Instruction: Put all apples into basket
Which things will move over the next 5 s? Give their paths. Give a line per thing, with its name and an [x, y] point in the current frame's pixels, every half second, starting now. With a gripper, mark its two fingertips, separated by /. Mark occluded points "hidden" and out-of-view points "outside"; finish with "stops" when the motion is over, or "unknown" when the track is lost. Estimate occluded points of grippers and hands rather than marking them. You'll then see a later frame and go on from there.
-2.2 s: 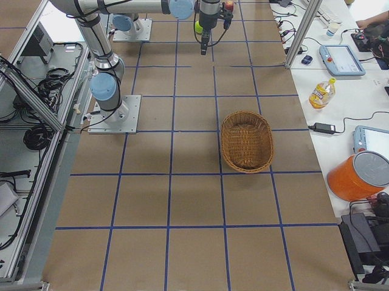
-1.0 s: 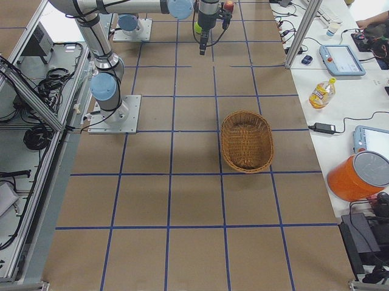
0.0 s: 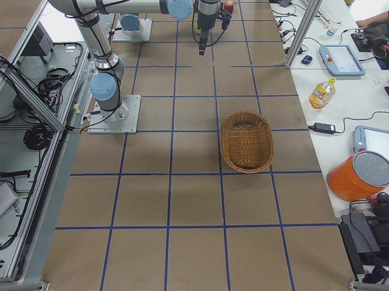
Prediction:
green apple: [199, 27] [201, 27] [206, 30] [210, 44] [212, 54] [213, 58] [214, 62] stops
robot's left gripper: [200, 21]/[199, 28] [201, 22]/[201, 29] [206, 24]/[207, 30] [211, 39]/[214, 45] [211, 53]/[214, 59] [213, 51]/[216, 59] [214, 26]/[216, 33] outside/[212, 4] outside outside [202, 0]/[198, 6]
robot's right gripper: [204, 43]/[202, 55] [204, 43]/[202, 55] [204, 43]/[201, 55] [204, 43]/[202, 55] [204, 44]/[202, 56] [207, 49]/[205, 60] [213, 49]/[211, 61] [220, 46]/[219, 57] [220, 49]/[217, 59] [219, 54]/[216, 64] [219, 54]/[216, 64]

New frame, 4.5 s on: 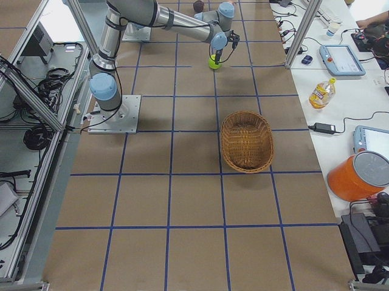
green apple: [215, 62] [215, 62] [215, 62] [217, 66] [227, 79] [237, 92] [243, 110] [246, 133] [248, 154] stops
dark purple apple: [199, 6] [199, 6] [199, 6] [200, 9] [206, 22] [212, 34] [214, 44] [214, 54] [214, 62] [213, 65] [212, 67]
robot's left gripper: outside [202, 0]/[198, 6] [201, 5]/[198, 10] [201, 4]/[199, 9] [203, 11]/[202, 16] [209, 32]/[212, 38] [213, 52]/[217, 58] [213, 51]/[218, 58] [220, 26]/[224, 33] outside/[229, 5] outside
robot's right gripper: [219, 54]/[216, 64] [219, 54]/[216, 64] [218, 56]/[215, 66] [218, 57]/[215, 66] [229, 57]/[225, 66] [243, 78]/[241, 88] [246, 111]/[247, 123] [250, 137]/[252, 150] [249, 148]/[252, 161] [247, 148]/[251, 162] [243, 127]/[247, 142]

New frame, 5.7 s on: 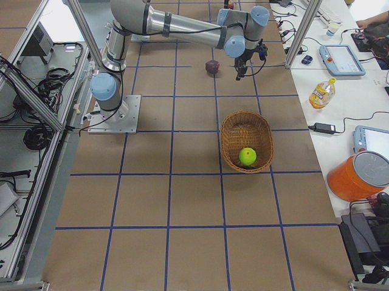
dark purple apple: [212, 67] [212, 67] [212, 67] [212, 67] [213, 68] [220, 75] [227, 81] [236, 105] [244, 131] [243, 135] [244, 138]
red-yellow apple: [229, 7] hidden hidden hidden [221, 17] [217, 35] [214, 53] [214, 61] stops
robot's left gripper: [228, 1]/[226, 7] [229, 2]/[227, 8] outside/[229, 4] outside/[223, 5] [219, 12]/[219, 18] [214, 27]/[215, 34] [211, 47]/[213, 54] [212, 56]/[215, 63] [210, 43]/[214, 51] [205, 17]/[208, 25] outside/[199, 5]
robot's right gripper: [236, 69]/[238, 81] [229, 53]/[227, 64] [222, 55]/[220, 66] [219, 60]/[217, 70] [214, 63]/[213, 72] [216, 62]/[215, 71] [229, 74]/[226, 83] [242, 101]/[243, 112] [246, 128]/[249, 140] [244, 133]/[246, 145] [243, 133]/[246, 147]

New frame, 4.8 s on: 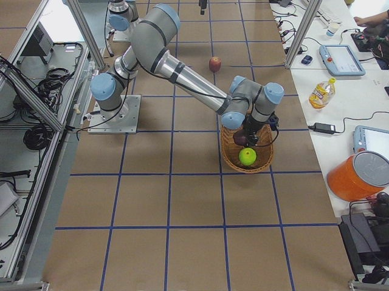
red-yellow apple: [215, 64] [215, 64] [215, 64] [215, 64] [215, 64] [215, 64] [215, 64] [216, 63] [216, 63] [226, 71] [236, 84]
robot's left gripper: [201, 6]/[202, 13] outside outside stops
robot's right gripper: [243, 134]/[246, 146] [243, 132]/[246, 146] [239, 105]/[243, 120] [233, 65]/[233, 78] [228, 52]/[225, 62] [224, 52]/[221, 61] [221, 55]/[218, 64] [217, 60]/[214, 69] [217, 61]/[215, 68] [228, 60]/[224, 69] [239, 82]/[237, 91]

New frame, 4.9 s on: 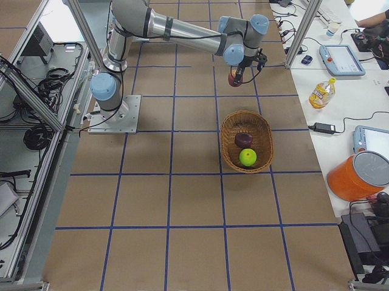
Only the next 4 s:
red-yellow apple: [235, 79] [240, 103] [242, 115] [242, 119] [243, 124] stops
robot's right gripper: [237, 76]/[234, 85] [242, 102]/[242, 112] [243, 115]/[243, 126] [243, 118]/[243, 129] [241, 115]/[241, 129] [237, 83]/[238, 96] [220, 48]/[221, 59] [205, 45]/[205, 57] [201, 45]/[200, 58]

